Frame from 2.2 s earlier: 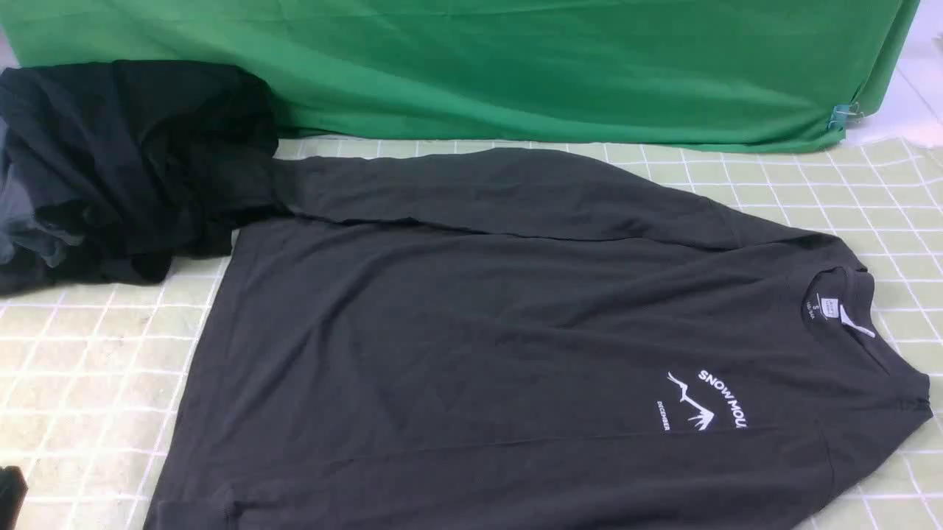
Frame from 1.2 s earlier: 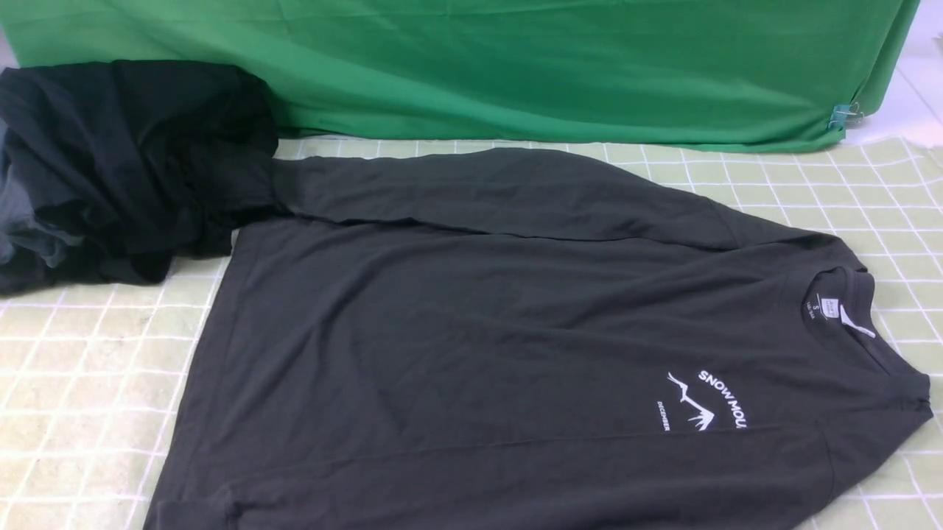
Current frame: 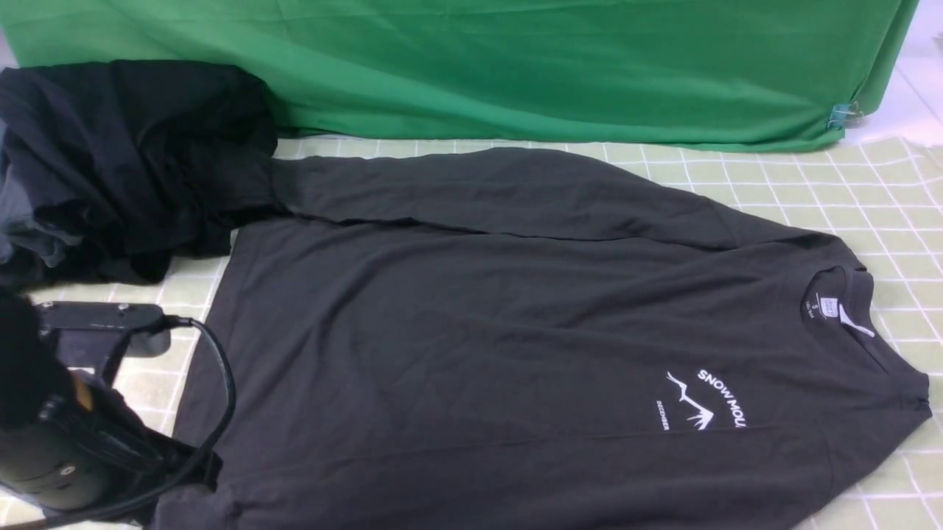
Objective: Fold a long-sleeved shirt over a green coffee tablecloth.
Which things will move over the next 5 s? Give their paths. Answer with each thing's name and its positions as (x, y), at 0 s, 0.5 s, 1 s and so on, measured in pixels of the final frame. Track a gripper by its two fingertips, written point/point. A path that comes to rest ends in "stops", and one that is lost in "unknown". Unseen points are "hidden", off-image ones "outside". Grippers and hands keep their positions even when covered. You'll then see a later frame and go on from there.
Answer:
robot's left gripper: (141, 501)/(141, 501) (158, 486)/(206, 489) (188, 503)/(197, 503) (223, 319)/(225, 319) (255, 174)/(257, 174) (278, 208)/(280, 209) (270, 208)/(272, 208) (262, 241)/(264, 241) (266, 256)/(268, 256) (252, 258)/(282, 262) (275, 196)/(316, 192)
robot's right gripper: outside (792, 503)/(792, 503) (782, 490)/(782, 490) (780, 487)/(780, 487) (779, 520)/(784, 517) outside/(670, 501) (605, 492)/(630, 474) (657, 527)/(659, 525) outside outside (687, 493)/(722, 468)

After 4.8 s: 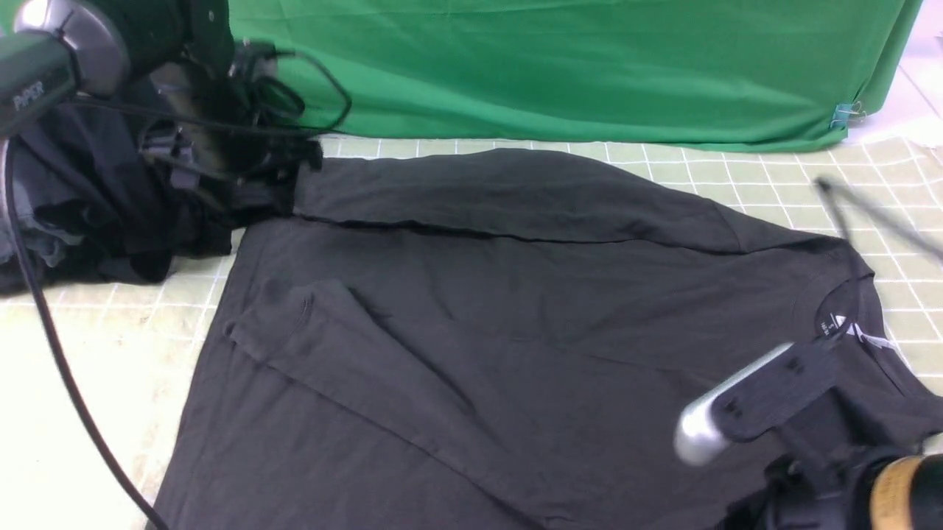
robot's left gripper: (235, 207)/(287, 208) (294, 217)/(331, 208) (307, 215)/(315, 213) (297, 178)/(298, 177) (303, 225)/(305, 225) (280, 293)/(283, 293) (235, 382)/(291, 374) (227, 339)/(286, 332) (260, 379)/(287, 376) (233, 372)/(237, 372) (167, 387)/(218, 390)
robot's right gripper: outside (683, 479)/(719, 453) (685, 480)/(721, 454) (689, 474)/(725, 447) (689, 471)/(725, 445) (683, 461)/(719, 435) (682, 460)/(719, 435) (682, 458)/(718, 434) (683, 460)/(720, 436) (691, 468)/(727, 443) (691, 468)/(727, 443)

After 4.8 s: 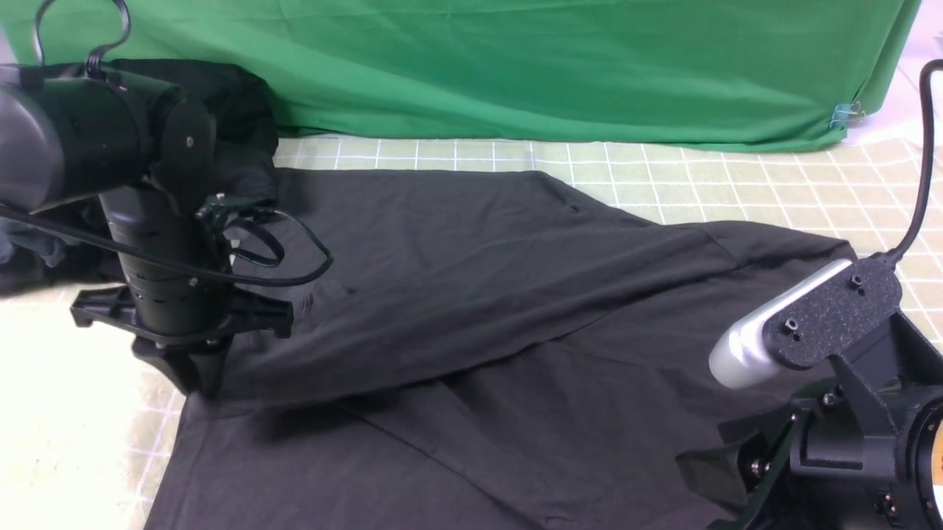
dark long-sleeved shirt: (513, 374) (513, 374) (513, 374) (513, 375) (513, 376) (510, 363) (505, 332) (507, 312) (507, 292) stops
robot's left gripper: (194, 381)/(212, 382) (140, 464)/(219, 464) outside outside outside outside (70, 342)/(75, 342) (163, 201)/(166, 200) (212, 199)/(215, 198) (154, 138)/(205, 135) (269, 170)/(270, 170)
robot's right gripper: (691, 468)/(727, 443) (691, 468)/(727, 443) (692, 469)/(729, 444) outside outside outside (752, 368)/(756, 365) (662, 213)/(666, 211) (599, 207)/(604, 204) (611, 200)/(645, 183) (839, 183)/(857, 180)

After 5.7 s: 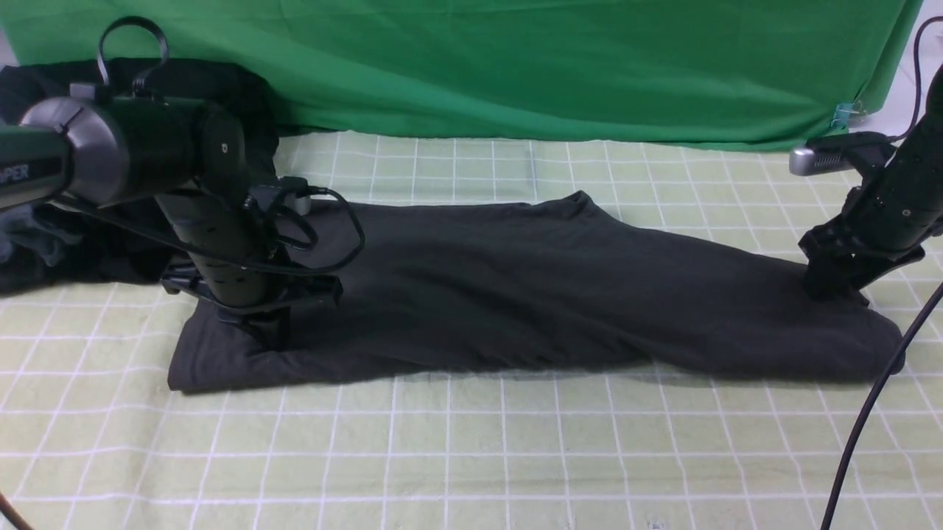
dark long-sleeved shirt: (505, 297) (505, 297) (505, 297) (505, 297) (505, 296) (505, 296) (517, 295) (577, 292) (569, 289) (488, 293) (474, 300)
robot's left gripper: (280, 339)/(281, 339) (281, 339)/(281, 339) (281, 339)/(281, 339) (280, 339)/(281, 340) (275, 330)/(276, 330) (263, 278)/(263, 278) (258, 289)/(259, 289) (244, 257)/(244, 257) (168, 263)/(169, 263) (174, 262)/(175, 262) (185, 260)/(186, 260)
robot's right gripper: (810, 291)/(847, 286) (809, 296)/(845, 291) (822, 302)/(825, 301) (842, 247)/(844, 247) (838, 235)/(885, 231) (832, 286)/(899, 286) (847, 319)/(853, 319) outside (726, 145)/(732, 145) (415, 207)/(420, 208) (327, 258)/(367, 264)

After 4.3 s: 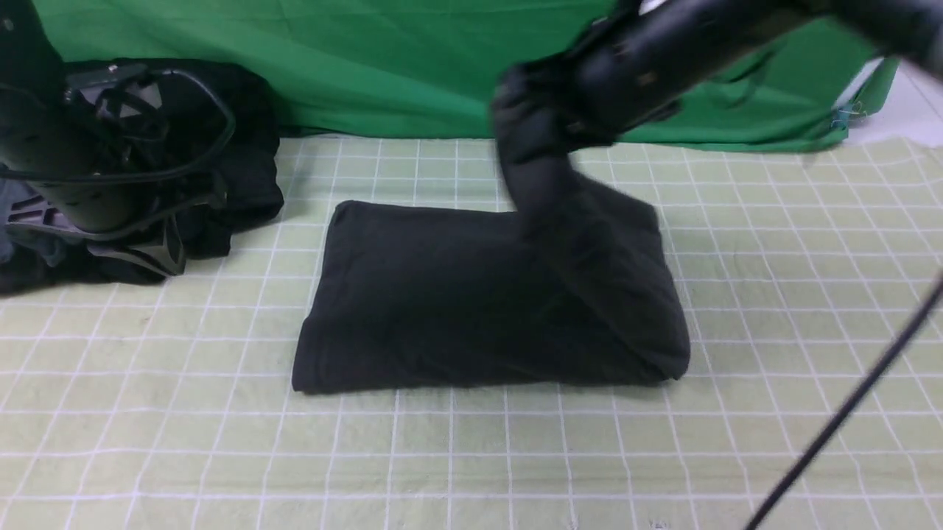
dark long-sleeved shirt: (497, 289) (474, 300) (473, 300) (471, 299) (471, 299) (456, 299) stops
robot's left gripper: (174, 262)/(174, 262) (183, 261)/(184, 261) (230, 250)/(230, 250) (293, 292)/(330, 288) (310, 339)/(316, 338) (285, 299)/(293, 300) (193, 262)/(261, 269) (369, 304)/(370, 304) (337, 328)/(338, 328) (240, 87)/(240, 87) (76, 324)/(77, 324)
robot's right gripper: (510, 155)/(516, 156) (357, 259)/(368, 261) (407, 187)/(439, 182) (627, 228)/(627, 228) (629, 230)/(629, 230) (607, 235)/(610, 234) (591, 243)/(611, 233) (568, 305)/(569, 305) (608, 375)/(609, 375) outside outside

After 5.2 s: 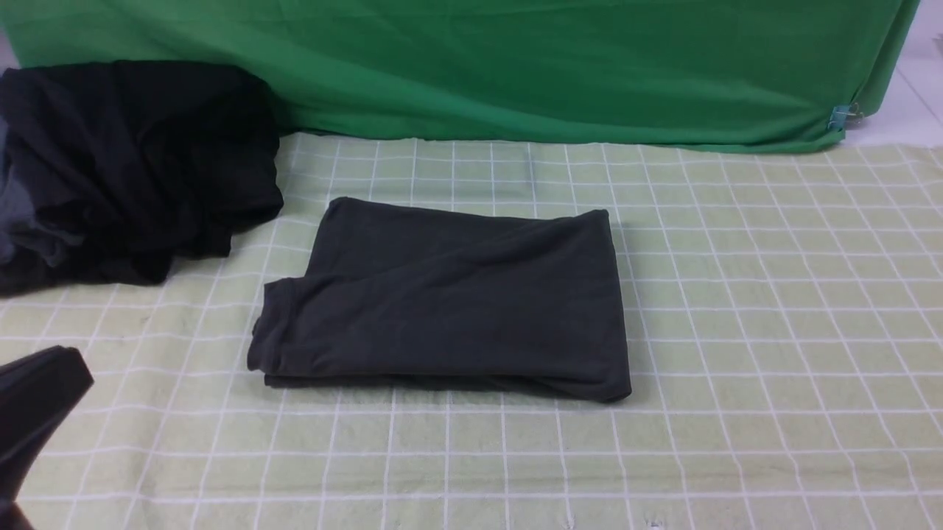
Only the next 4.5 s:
robot's left gripper: (59, 360)/(59, 361) (51, 358)/(52, 358) outside (2, 485)/(4, 485) stops

